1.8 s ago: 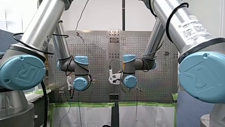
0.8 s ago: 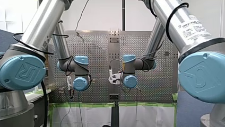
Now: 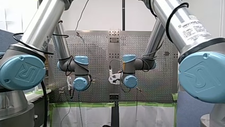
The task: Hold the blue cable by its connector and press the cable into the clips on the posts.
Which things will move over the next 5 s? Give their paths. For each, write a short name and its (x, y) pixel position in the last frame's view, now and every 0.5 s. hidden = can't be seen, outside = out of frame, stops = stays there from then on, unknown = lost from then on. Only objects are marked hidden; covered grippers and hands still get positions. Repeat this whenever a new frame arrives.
thin blue cable: (79, 105) (79, 105) (79, 105) (79, 105) (79, 105) (79, 105) (79, 105) (79, 105) (79, 105) (80, 105) (84, 98)
robot's left gripper: (88, 77) (88, 77) (88, 77) (88, 77) (88, 77) (89, 77) (89, 78) (89, 78) (89, 78) (91, 79) (91, 70)
robot's right gripper: (120, 75) (120, 75) (120, 75) (120, 75) (120, 75) (120, 75) (120, 75) (118, 77) (119, 90) (118, 89) (114, 73)

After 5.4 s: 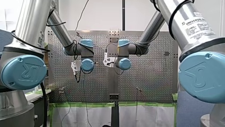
thin blue cable: (84, 93) (83, 89) (82, 86) (81, 84) (78, 81) (76, 79) (75, 78) stops
robot's left gripper: (90, 63) (87, 57) (84, 50) (82, 47) (78, 43) (74, 37) (71, 35) (72, 35) (71, 36) stops
robot's right gripper: (112, 62) (112, 51) (110, 47) (106, 44) (103, 41) (100, 37) (100, 35) (101, 35) (102, 35) (105, 36) (108, 36)

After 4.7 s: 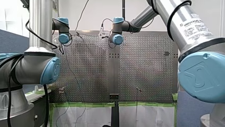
robot's left gripper: (69, 36) (70, 36) (69, 38) (69, 40) (69, 42) (72, 43) (72, 39) (71, 35) (74, 34) (75, 34) (76, 33)
robot's right gripper: (106, 36) (109, 35) (110, 36) (110, 37) (110, 37) stops

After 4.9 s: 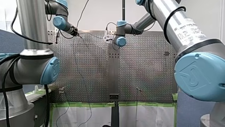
robot's left gripper: (76, 33) (76, 33) (76, 33) (75, 33) (76, 33) (81, 31) (83, 33) (85, 35) stops

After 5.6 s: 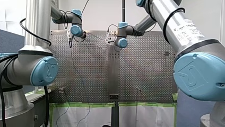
thin blue cable: (79, 76) (79, 76) (79, 76) (78, 74) (77, 73) (76, 72) (75, 71) (76, 71) (77, 72) (79, 72) (81, 71)
robot's left gripper: (84, 35) (85, 35) (88, 42) (93, 50) (93, 57) (97, 65) (101, 72) (104, 80) (106, 87) (108, 88) (112, 90)
robot's right gripper: (112, 41) (112, 42) (116, 49) (119, 57) (120, 62) (122, 67) (126, 77) (132, 89) (137, 90) (141, 96) (146, 95)

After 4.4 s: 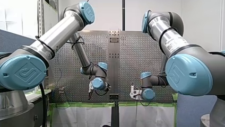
thin blue cable: (79, 72) (81, 71) (83, 71) (86, 71) (89, 71) (90, 71) (92, 71) (94, 72) stops
robot's left gripper: (107, 88) (111, 90) (116, 90) (124, 96) (127, 98) (130, 92) (132, 89) (134, 89) (134, 91) (136, 92) (131, 89)
robot's right gripper: (140, 96) (145, 95) (149, 94) (152, 92) (155, 93) (157, 91) (159, 89) (158, 90) (161, 89) (161, 89) (161, 88)

